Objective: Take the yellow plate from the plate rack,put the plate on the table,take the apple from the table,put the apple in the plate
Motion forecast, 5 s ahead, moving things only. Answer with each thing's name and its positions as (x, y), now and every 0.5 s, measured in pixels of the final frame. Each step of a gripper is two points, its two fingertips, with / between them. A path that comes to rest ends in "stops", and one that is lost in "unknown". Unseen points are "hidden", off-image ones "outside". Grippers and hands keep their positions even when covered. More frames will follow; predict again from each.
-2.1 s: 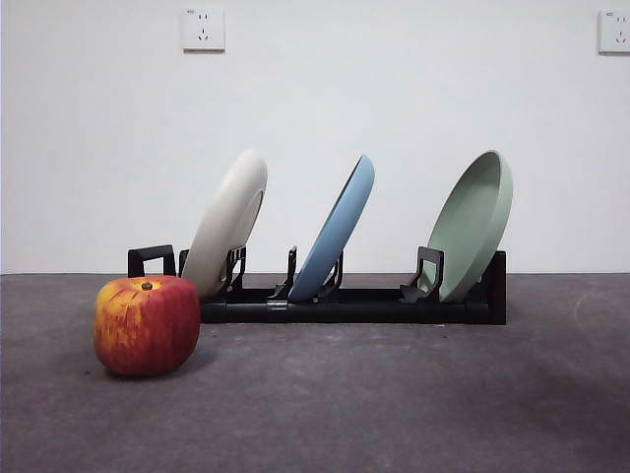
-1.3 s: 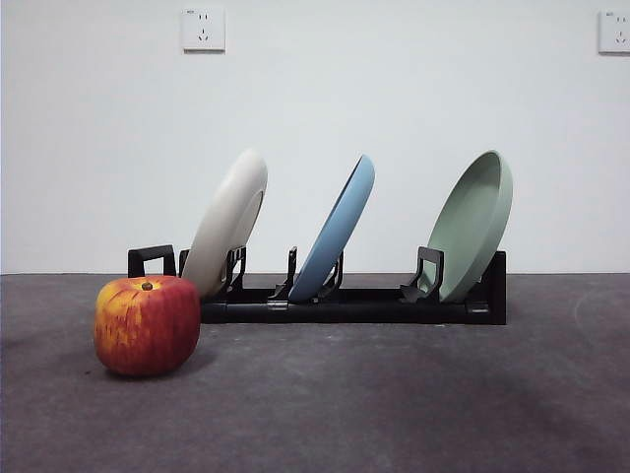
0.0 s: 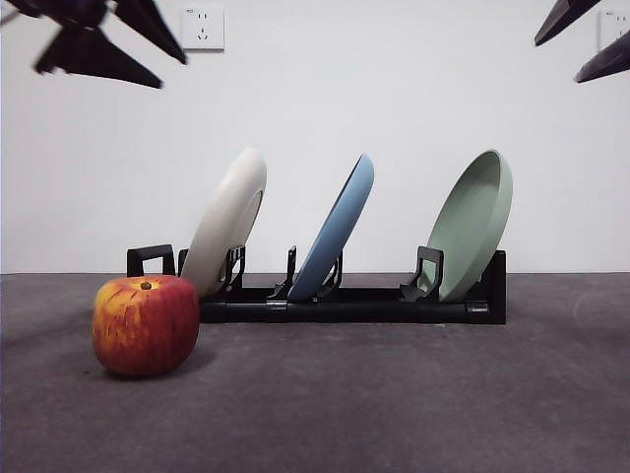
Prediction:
cream-colored plate: (225, 225) (225, 225) (226, 208) (236, 159) (299, 91) (404, 237) (406, 349) (409, 360) stops
left gripper: (161, 86)/(186, 62) (215, 139)/(242, 121) (237, 150)/(260, 141) (265, 89)/(272, 90) (369, 26)/(375, 28) (500, 205)/(508, 208) (500, 370)/(508, 377) (477, 297)/(529, 317) (455, 151)/(523, 155) outside outside

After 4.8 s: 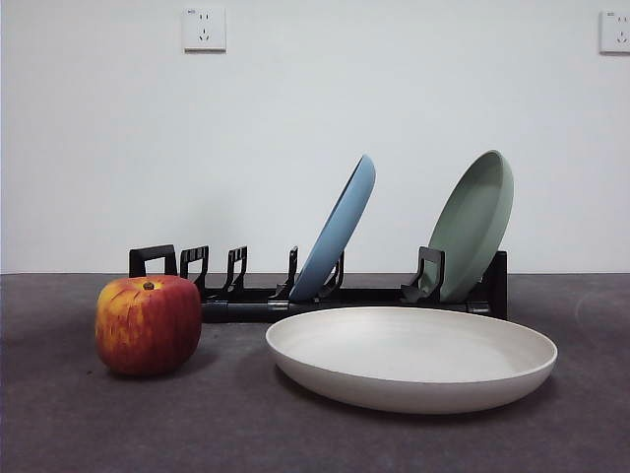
red and yellow apple: (147, 325) (147, 325) (139, 325) (146, 309) (324, 45) (414, 157) (417, 292) (412, 321) stops
right gripper: outside (122, 178)/(219, 196) (78, 306)/(190, 291) (86, 329)/(193, 304) (273, 44)/(366, 54) (364, 165)/(455, 155) (369, 308)/(457, 284) (364, 339)/(452, 312) (343, 264)/(435, 268) (379, 100)/(437, 114) (466, 89)/(487, 97)

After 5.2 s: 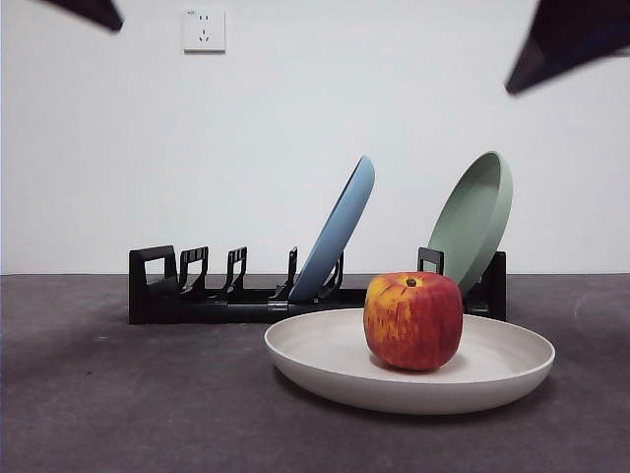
left gripper: (116, 31)/(122, 25) (71, 155)/(78, 146) (61, 169)/(69, 159) outside outside outside outside outside outside outside outside
right gripper: (507, 89)/(511, 94) (542, 166)/(549, 175) (545, 168)/(551, 177) (545, 168)/(551, 177) (545, 168)/(551, 177) (545, 168)/(551, 177) (549, 163)/(554, 173) outside outside outside outside

